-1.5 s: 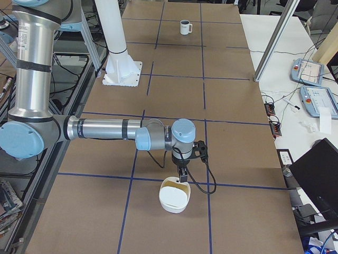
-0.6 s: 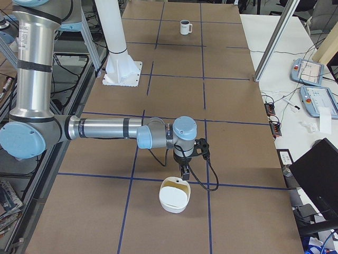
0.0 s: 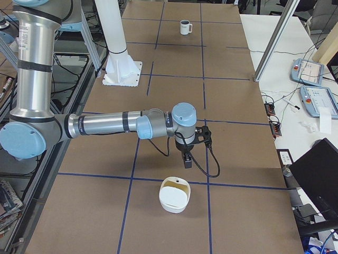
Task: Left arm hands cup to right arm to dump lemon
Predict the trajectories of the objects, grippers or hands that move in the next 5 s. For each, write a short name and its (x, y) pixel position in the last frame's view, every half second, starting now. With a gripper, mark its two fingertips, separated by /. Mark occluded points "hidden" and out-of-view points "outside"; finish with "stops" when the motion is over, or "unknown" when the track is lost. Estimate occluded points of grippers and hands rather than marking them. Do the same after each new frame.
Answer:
white mug: (185, 28) (185, 28) (185, 28) (185, 28) (185, 28) (184, 28) (190, 27) (196, 26) (200, 28) (200, 35) (199, 43)
robot's left gripper: outside (190, 1)/(188, 5) (185, 12)/(184, 17) (183, 19)/(182, 24) (182, 22)/(182, 26) (183, 25)/(183, 25) (186, 21)/(186, 22) (191, 20)/(191, 20) (195, 24)/(195, 24) (194, 34)/(194, 34) (192, 42)/(192, 42)
robot's right gripper: (183, 149)/(187, 166) (185, 144)/(189, 161) (185, 144)/(189, 160) (185, 144)/(189, 161) (185, 144)/(189, 161) (185, 144)/(189, 161) (185, 142)/(190, 159) (193, 125)/(201, 140) (196, 109)/(207, 119) (200, 87)/(211, 95) (195, 73)/(206, 78)

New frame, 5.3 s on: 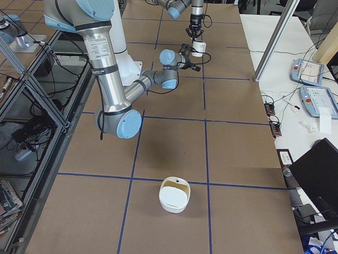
white mug: (199, 49) (196, 52) (194, 54) (191, 56) (189, 56) (187, 56) (187, 57) (187, 58) (187, 60) (189, 69) (192, 82)
robot's left gripper: (192, 45)/(193, 45) (191, 49)/(192, 49) (188, 51)/(188, 51) (185, 52)/(185, 52) (183, 53)/(183, 53) (181, 53)/(182, 53) (179, 52)/(180, 52) (175, 45)/(184, 47) (179, 39)/(189, 41) (185, 38)/(189, 43) (186, 31)/(185, 38)
robot's right gripper: (189, 65)/(200, 70) (183, 56)/(192, 61) (182, 57)/(191, 62) (182, 58)/(191, 62) (182, 58)/(191, 62) (182, 58)/(191, 62) (182, 58)/(191, 62) (183, 59)/(191, 63) (183, 60)/(191, 64) (187, 68)/(195, 73) (198, 81)/(205, 88)

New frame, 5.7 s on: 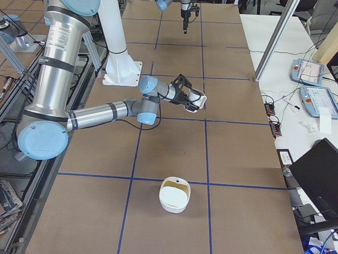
white mug: (196, 101) (188, 127) (183, 139) (178, 149) (180, 152) (183, 152) (182, 155) stops
yellow-green lemon: hidden hidden hidden (173, 151) (177, 152) (182, 153) hidden hidden hidden hidden hidden
robot's right gripper: (191, 99)/(198, 108) (183, 125)/(190, 137) (172, 139)/(177, 154) (172, 142)/(173, 159) (182, 139)/(180, 153) (188, 143)/(185, 152) (186, 149)/(184, 153) (188, 150)/(184, 150) (188, 152)/(185, 149) stops

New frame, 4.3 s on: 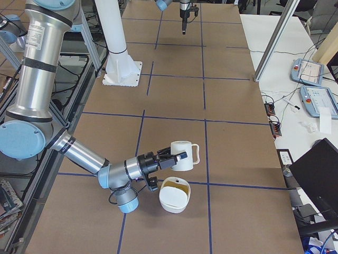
white mug: (183, 156) (182, 155) (181, 155) (180, 154) (182, 150) (184, 147) (190, 140) (202, 128) (214, 116) (213, 103) (205, 87)
robot's right gripper: (188, 153)/(184, 148) (188, 154)/(184, 148) (187, 153)/(183, 149) (183, 146)/(180, 152) (181, 145)/(180, 157) (181, 141)/(182, 157) (191, 130)/(193, 147) (201, 122)/(205, 138) (209, 117)/(216, 130) (211, 100)/(219, 109) (200, 77)/(207, 84)

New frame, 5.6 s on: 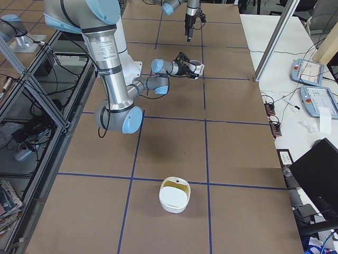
white mug: (195, 69) (196, 66) (196, 63) (195, 61) (194, 60) (193, 60) (193, 60) (193, 60) (193, 60) (193, 60) (197, 55)
robot's left gripper: (186, 38)/(188, 44) (187, 42)/(190, 48) (188, 47)/(192, 52) (188, 49)/(194, 54) (187, 51)/(192, 56) (188, 53)/(191, 56) (189, 55)/(190, 56) (189, 55)/(190, 56) (189, 55)/(189, 55) (189, 55)/(189, 55) (194, 54)/(194, 54)
robot's right gripper: (192, 68)/(198, 74) (193, 63)/(198, 69) (192, 62)/(198, 68) (191, 61)/(196, 66) (190, 59)/(196, 65) (190, 59)/(196, 65) (190, 60)/(195, 65) (189, 59)/(194, 65) stops

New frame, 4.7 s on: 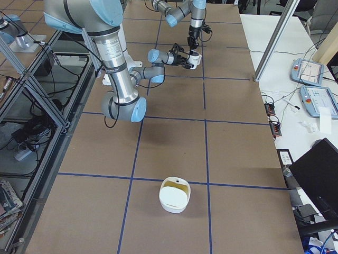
white mug: (194, 60) (200, 50) (207, 39) (207, 29) (201, 21) (195, 18) (189, 19) (187, 24) (185, 27) stops
robot's left gripper: (190, 55)/(191, 55) (200, 50)/(201, 50) (208, 38)/(208, 38) (205, 24)/(205, 24) (199, 16)/(199, 16) (193, 13)/(193, 14) (187, 15)/(187, 15) (186, 20)/(186, 21) (183, 25)/(183, 25) stops
robot's right gripper: (187, 60)/(193, 66) (187, 60)/(193, 66) (187, 56)/(193, 63) (192, 59)/(198, 65) (203, 69)/(209, 76) (212, 86)/(218, 96) (213, 105)/(219, 118) (212, 117)/(218, 130) (202, 126)/(209, 141) (200, 127)/(206, 142) (199, 128)/(205, 143)

